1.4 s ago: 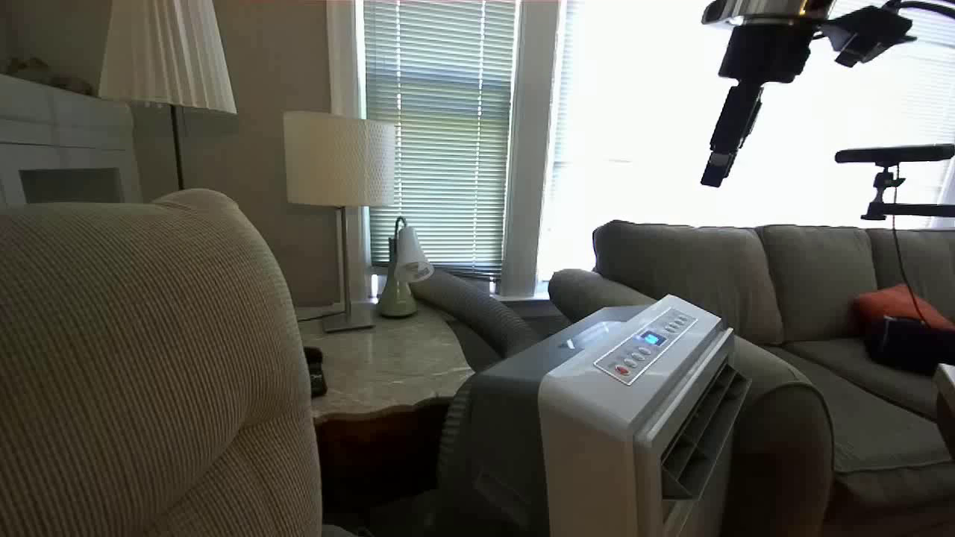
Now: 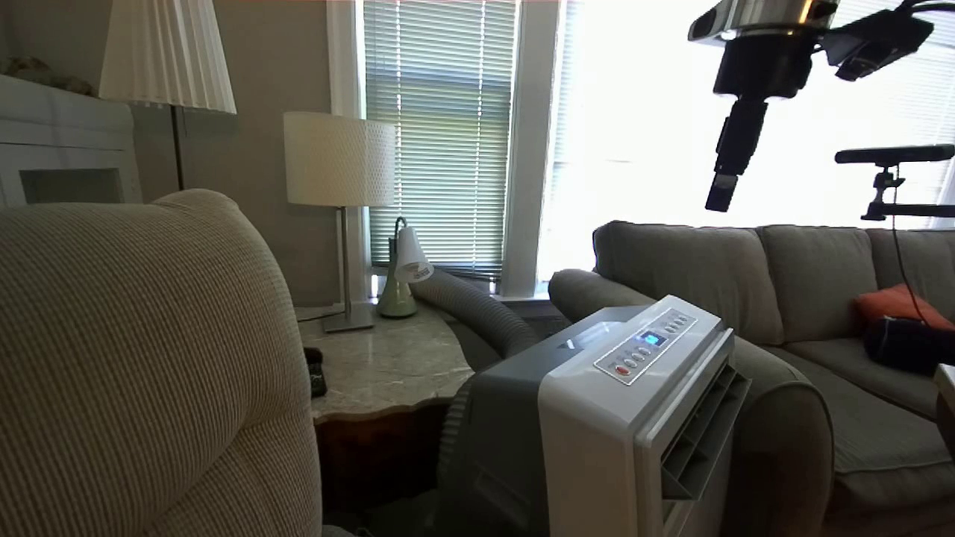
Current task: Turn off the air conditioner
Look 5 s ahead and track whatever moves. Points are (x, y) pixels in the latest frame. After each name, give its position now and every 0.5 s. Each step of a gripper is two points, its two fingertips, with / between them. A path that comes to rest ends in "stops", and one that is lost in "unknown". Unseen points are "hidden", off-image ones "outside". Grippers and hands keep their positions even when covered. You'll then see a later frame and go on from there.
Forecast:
gripper: (716, 200)/(714, 210) (696, 217)/(694, 228) (670, 237)/(664, 249) (653, 262)/(638, 273) (643, 280)/(625, 295) (642, 283)/(624, 299) (634, 303)/(623, 313) (624, 328)/(623, 329) (628, 339)/(628, 340) (634, 354)/(634, 355) (637, 364)/(637, 364)

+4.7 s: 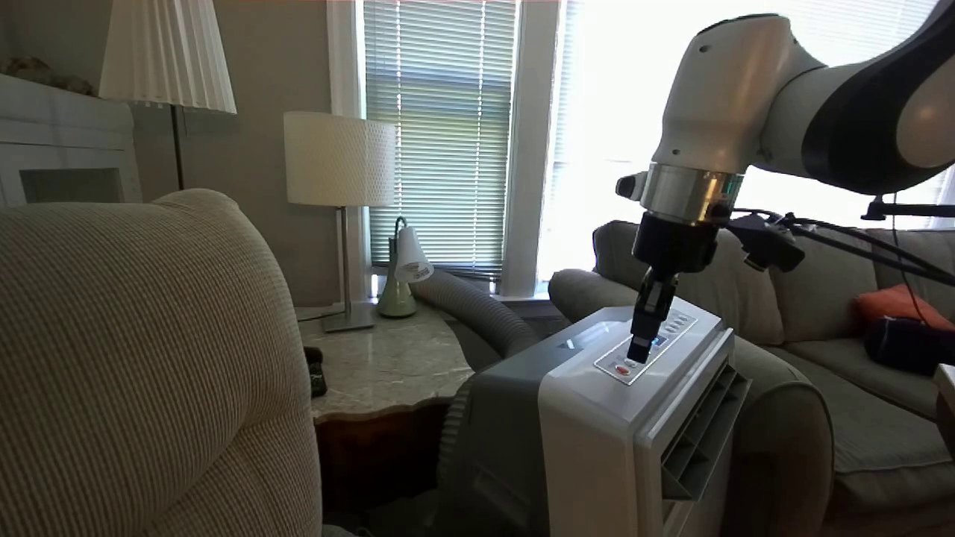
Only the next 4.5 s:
gripper: (636, 359)/(636, 360) (633, 365)/(633, 365) (630, 367)/(630, 367) (628, 372)/(628, 372) (628, 372)/(628, 372) (641, 349)/(639, 360) (662, 311)/(657, 334) (685, 281)/(672, 301) (706, 275)/(690, 293) (706, 275)/(690, 293)

